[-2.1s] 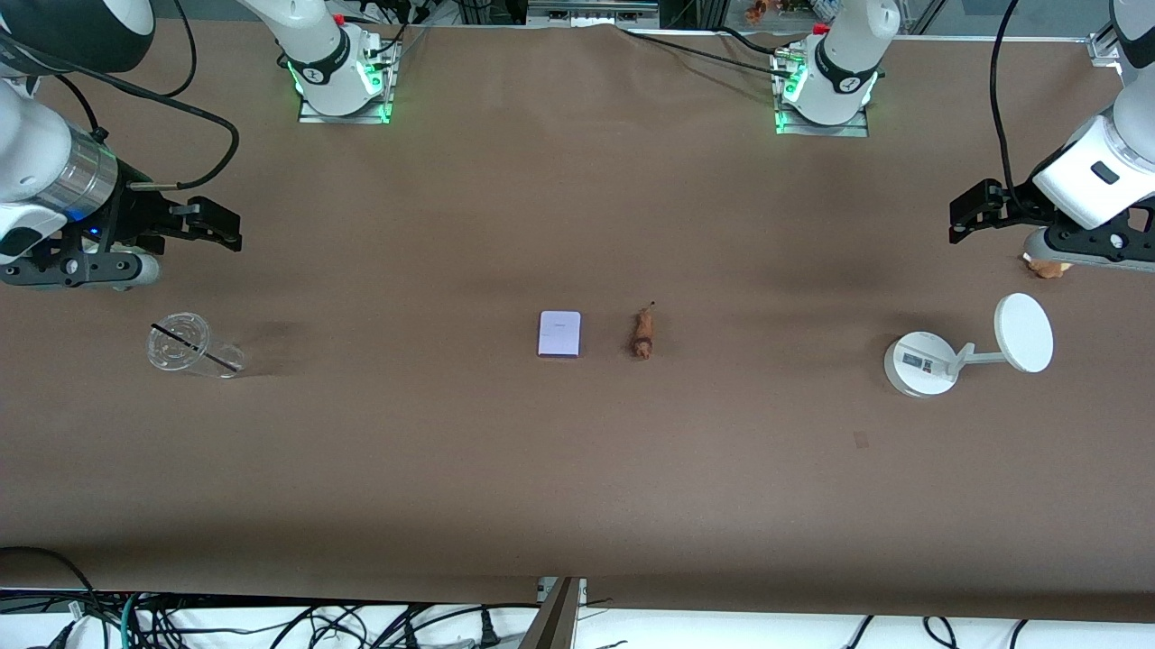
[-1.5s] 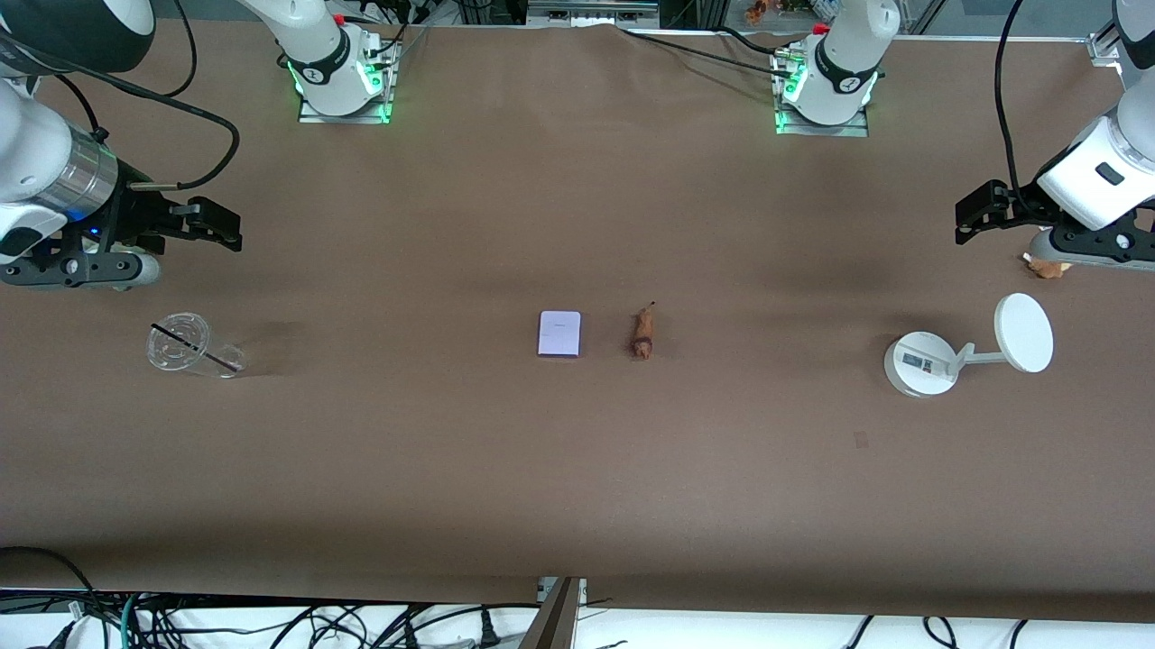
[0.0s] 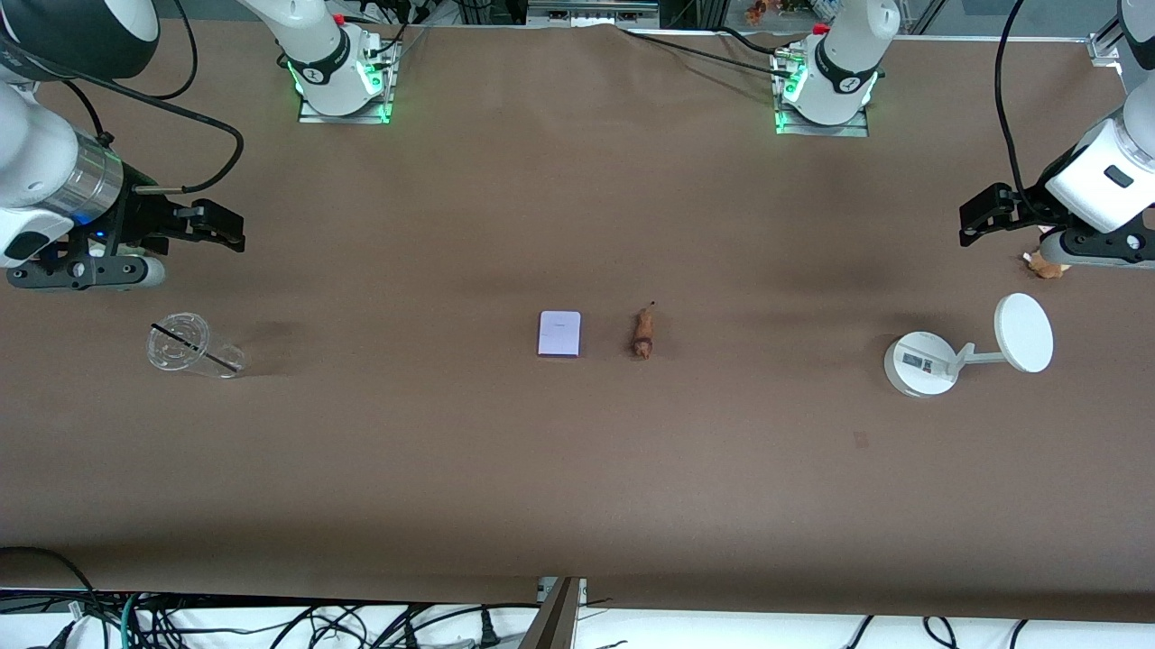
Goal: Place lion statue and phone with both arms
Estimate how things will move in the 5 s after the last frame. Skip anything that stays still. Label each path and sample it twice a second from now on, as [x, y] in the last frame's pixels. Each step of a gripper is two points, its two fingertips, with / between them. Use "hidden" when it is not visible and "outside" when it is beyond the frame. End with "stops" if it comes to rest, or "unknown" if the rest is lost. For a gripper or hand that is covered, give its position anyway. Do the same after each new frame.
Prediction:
robot's left gripper: [965, 239]/[1039, 244] [964, 239]/[1038, 244] [959, 234]/[1032, 240] [849, 252]/[914, 260] [700, 315]/[754, 323] [641, 342]/[689, 350] [623, 336]/[667, 343] [637, 342]/[656, 344] [692, 341]/[712, 343] [808, 348]/[830, 350] [848, 353]/[868, 355]
robot's right gripper: [169, 248]/[239, 246] [167, 249]/[237, 247] [178, 249]/[249, 245] [280, 266]/[347, 265] [275, 281]/[342, 279] [204, 257]/[274, 253] [166, 250]/[236, 245] [169, 250]/[240, 245] [188, 247]/[257, 244] [281, 258]/[348, 257] [371, 296]/[432, 297]

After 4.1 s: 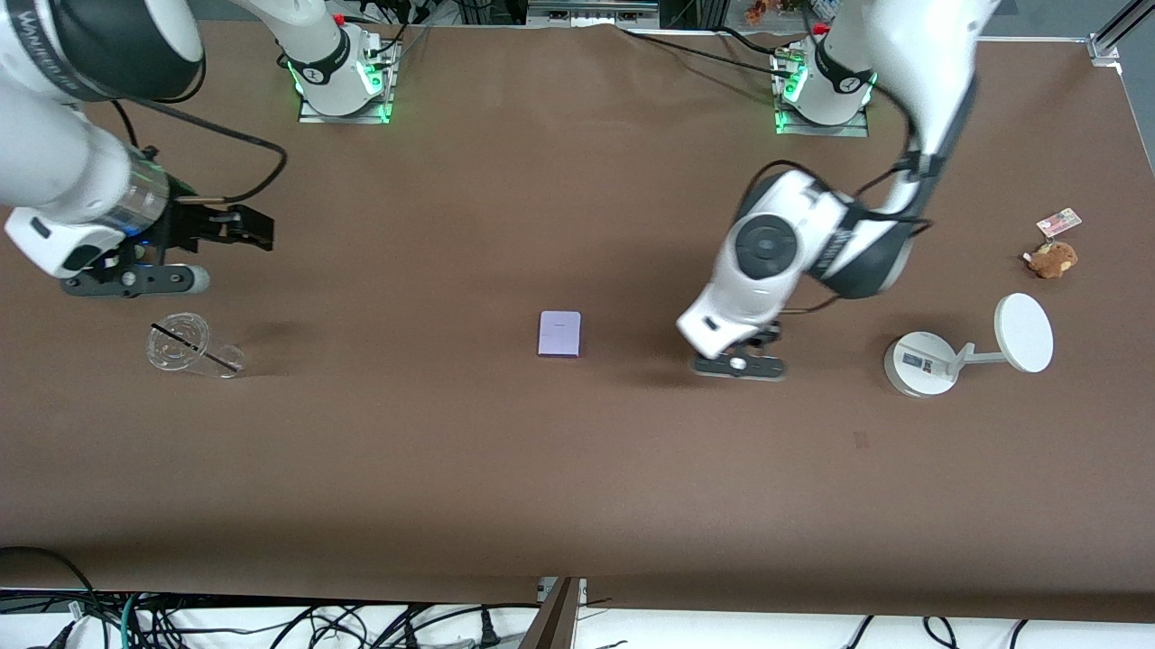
lavender folded phone: [559, 334] [559, 334] [559, 334] [559, 334] [559, 334] [559, 334] [559, 334] [559, 334] [559, 334] [559, 334] [487, 335]
robot's left gripper: [717, 344]/[738, 345] [818, 348]/[840, 350] [853, 355]/[872, 357] [840, 364]/[860, 367] [843, 371]/[893, 378] [910, 342]/[976, 349] [985, 293]/[1062, 294] [975, 275]/[1047, 274] [971, 259]/[1044, 257] stops
robot's right gripper: [200, 246]/[268, 244] [304, 263]/[370, 263] [386, 302]/[446, 304] [459, 331]/[512, 333] [485, 346]/[534, 347] [508, 339]/[555, 337] [525, 330]/[572, 327] [536, 337]/[581, 333] [537, 338]/[582, 335] [539, 346]/[579, 343] [470, 335]/[517, 336]

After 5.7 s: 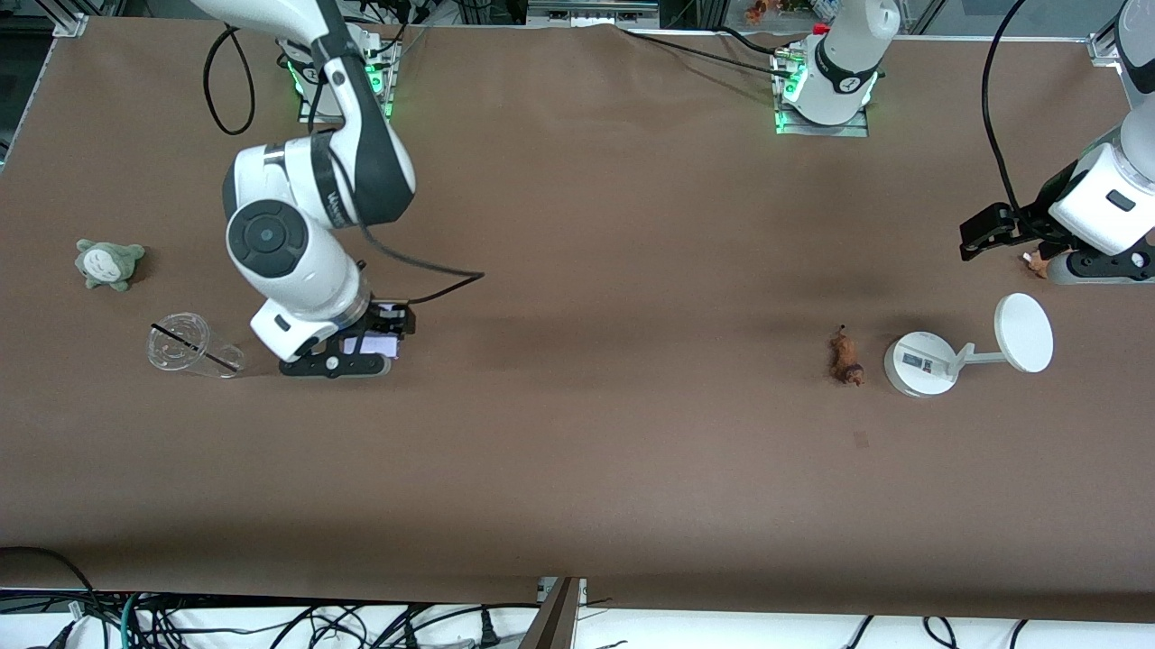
lavender folded phone: [375, 337] [331, 361] [316, 366] [301, 370] [296, 370] [292, 370] stops
robot's right gripper: [345, 336]/[396, 335] [301, 363]/[349, 359] [291, 373]/[335, 366] [282, 376]/[321, 368] [281, 375]/[321, 367] [274, 375]/[313, 368] [267, 375]/[308, 368] [262, 373]/[307, 365] [207, 339]/[256, 329] [168, 273]/[229, 269] [147, 245]/[217, 241]

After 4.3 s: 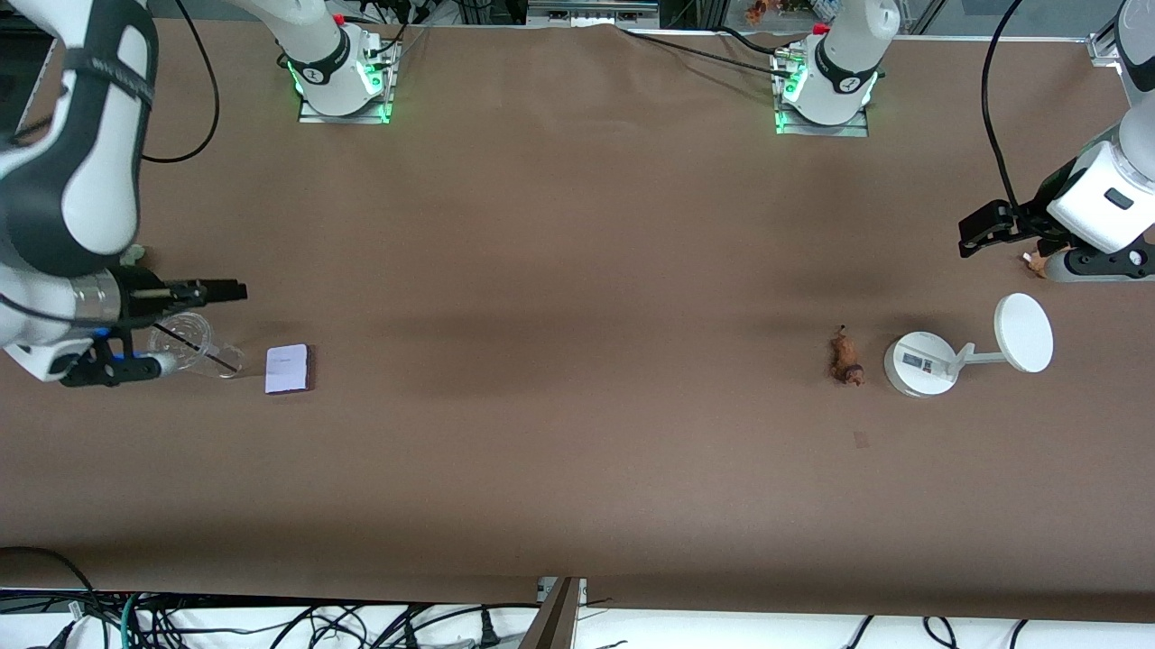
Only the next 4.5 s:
robot's right gripper: [185, 295]/[242, 289] [134, 247]/[201, 244] [166, 243]/[238, 237] [166, 241]/[238, 237] [150, 232]/[221, 229] [153, 224]/[221, 221] [124, 207]/[193, 205] stops

